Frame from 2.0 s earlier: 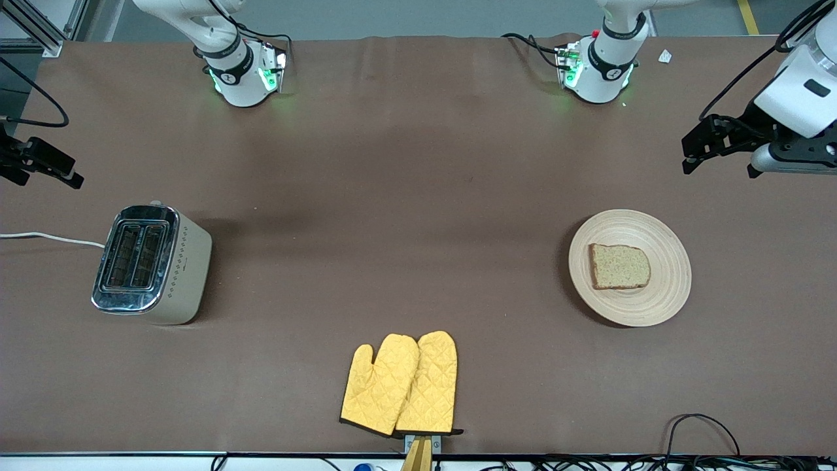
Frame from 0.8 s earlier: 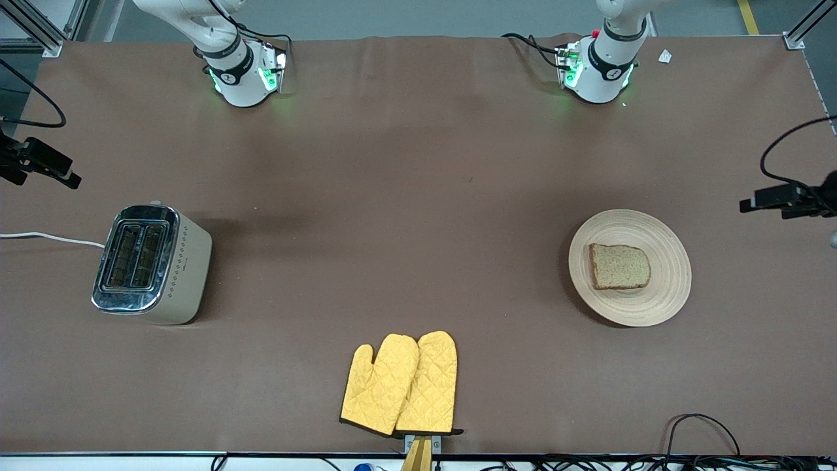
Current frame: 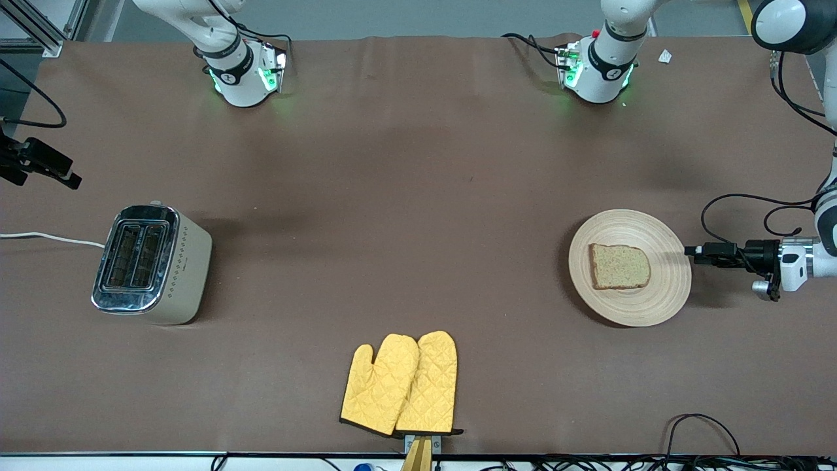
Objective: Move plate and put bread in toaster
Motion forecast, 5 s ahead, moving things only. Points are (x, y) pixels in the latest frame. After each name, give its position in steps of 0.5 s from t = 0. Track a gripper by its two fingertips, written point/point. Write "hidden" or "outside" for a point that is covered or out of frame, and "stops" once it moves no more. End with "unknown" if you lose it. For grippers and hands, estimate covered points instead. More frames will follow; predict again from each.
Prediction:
round wooden plate: (630, 267) (630, 267) (617, 268) (552, 273) (431, 271) (360, 256) (328, 250) stops
slice of bread: (619, 267) (619, 267) (605, 268) (542, 271) (422, 270) (353, 256) (322, 251) stops
robot's left gripper: (686, 252)/(695, 260) (677, 260)/(682, 264) (671, 260)/(672, 261) (616, 273)/(617, 274) (475, 266)/(477, 267) (385, 245)/(387, 245) (379, 251)/(385, 252) (460, 274)/(478, 277) (556, 279)/(582, 293) (641, 273)/(687, 298) (684, 232)/(739, 247)
robot's right gripper: (26, 181)/(76, 184) (26, 181)/(77, 184) (26, 181)/(77, 185) (33, 184)/(83, 186) (143, 239)/(185, 243) (216, 261)/(254, 268) (244, 254)/(279, 262) (280, 248)/(311, 253) (296, 249)/(316, 253) (327, 240)/(346, 246) (338, 241)/(357, 246)

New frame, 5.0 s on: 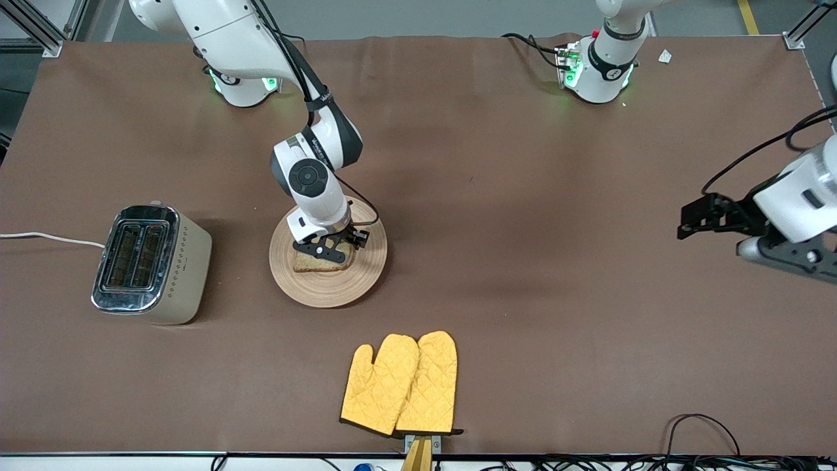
slice of bread: (322, 251) (322, 251) (322, 253) (310, 264) (211, 232) (137, 222) (138, 237) (127, 244) (119, 245) (119, 246) (128, 250)
robot's left gripper: (681, 234)/(735, 249) (710, 206)/(771, 217) (703, 182)/(762, 189) (701, 156)/(757, 161) (705, 167)/(760, 172) (702, 172)/(757, 177) stops
robot's right gripper: (338, 241)/(357, 246) (342, 244)/(349, 246) (344, 245)/(346, 246) (327, 259)/(329, 260) (247, 233)/(249, 233) (111, 198)/(111, 197) (140, 225)/(139, 224) (120, 226)/(118, 225) (105, 228)/(103, 227) (103, 231)/(101, 230) (112, 234)/(110, 234)

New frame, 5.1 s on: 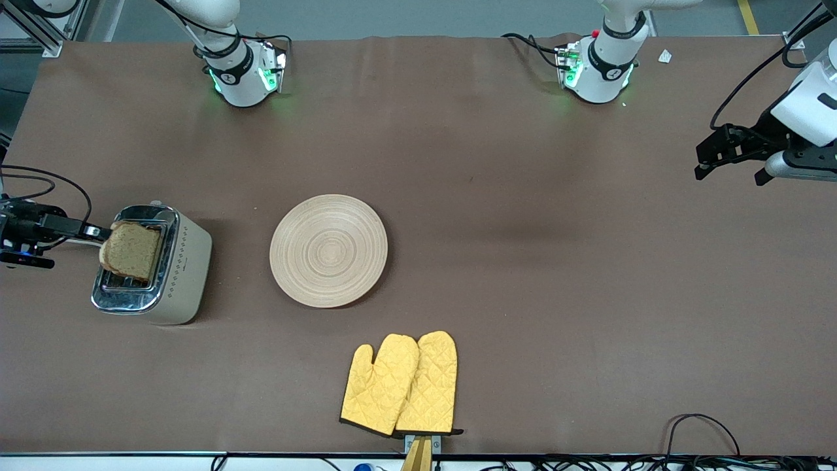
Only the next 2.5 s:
slice of bread: (131, 251) (146, 255) stops
robot's right gripper: (116, 236)/(114, 236) (125, 250)/(105, 244) (30, 245)/(42, 235) (6, 213)/(61, 203) (44, 183)/(102, 173) (20, 182)/(79, 175)

